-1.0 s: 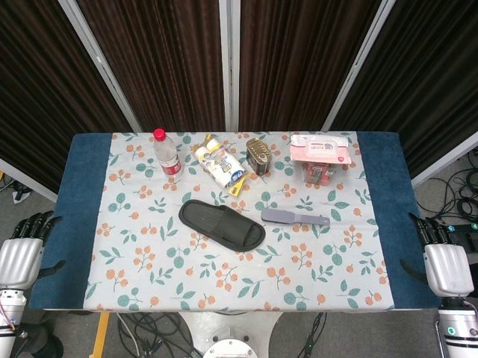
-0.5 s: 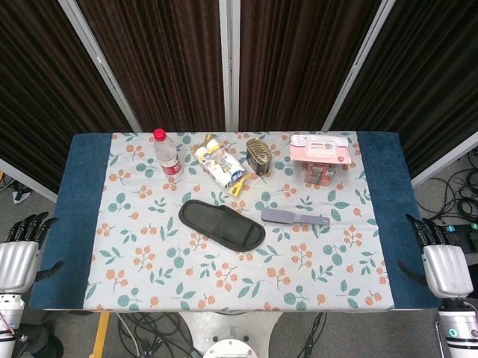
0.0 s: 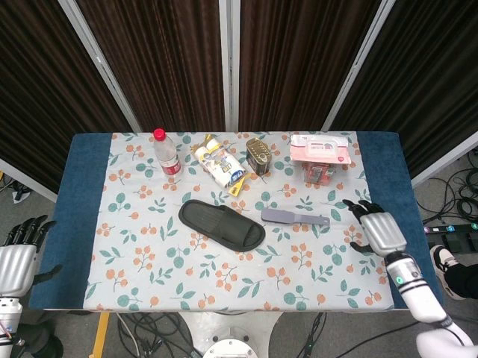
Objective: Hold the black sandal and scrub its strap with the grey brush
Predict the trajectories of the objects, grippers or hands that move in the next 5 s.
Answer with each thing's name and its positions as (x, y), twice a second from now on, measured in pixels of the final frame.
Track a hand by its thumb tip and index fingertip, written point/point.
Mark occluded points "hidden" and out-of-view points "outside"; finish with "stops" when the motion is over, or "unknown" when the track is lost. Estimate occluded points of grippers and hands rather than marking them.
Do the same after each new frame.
grey brush: (294, 218) (294, 218) (294, 218) (293, 219) (291, 217) (288, 209) (297, 202) (291, 201) (282, 205) (261, 217) (254, 218)
left robot hand: (62, 266)/(56, 222) (62, 266)/(56, 222) (59, 269)/(53, 225) (55, 272)/(48, 229) (55, 274)/(46, 230) (72, 251)/(71, 213) (134, 233)/(146, 195) (181, 227)/(203, 192) (190, 231)/(211, 199) (193, 232)/(211, 204) (194, 234)/(212, 205)
right robot hand: (350, 243)/(343, 201) (315, 231)/(305, 206) (309, 234)/(302, 214) (302, 233)/(299, 214) (297, 226)/(296, 213) (294, 216)/(297, 206) (308, 210)/(308, 198) (302, 208)/(302, 197) (293, 211)/(292, 200) (273, 222)/(270, 211) (267, 222)/(263, 212)

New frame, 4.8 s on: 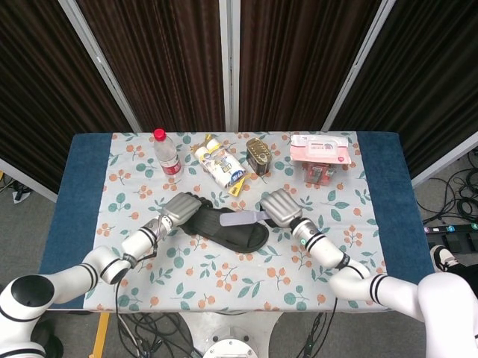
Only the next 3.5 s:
grey brush: (254, 216) (254, 220) (254, 224) (254, 226) (254, 225) (263, 232) (291, 220) (300, 222)
left robot hand: (194, 233)/(212, 204) (194, 234)/(212, 205) (193, 235)/(211, 206) (193, 235)/(211, 206) (193, 235)/(211, 206) (193, 234)/(212, 204) (188, 229)/(210, 194) (173, 221)/(189, 182)
right robot hand: (267, 221)/(262, 210) (268, 224)/(263, 214) (269, 228)/(263, 218) (268, 230)/(261, 220) (268, 228)/(262, 218) (276, 235)/(271, 226) (304, 226)/(300, 215) (311, 231)/(305, 218)

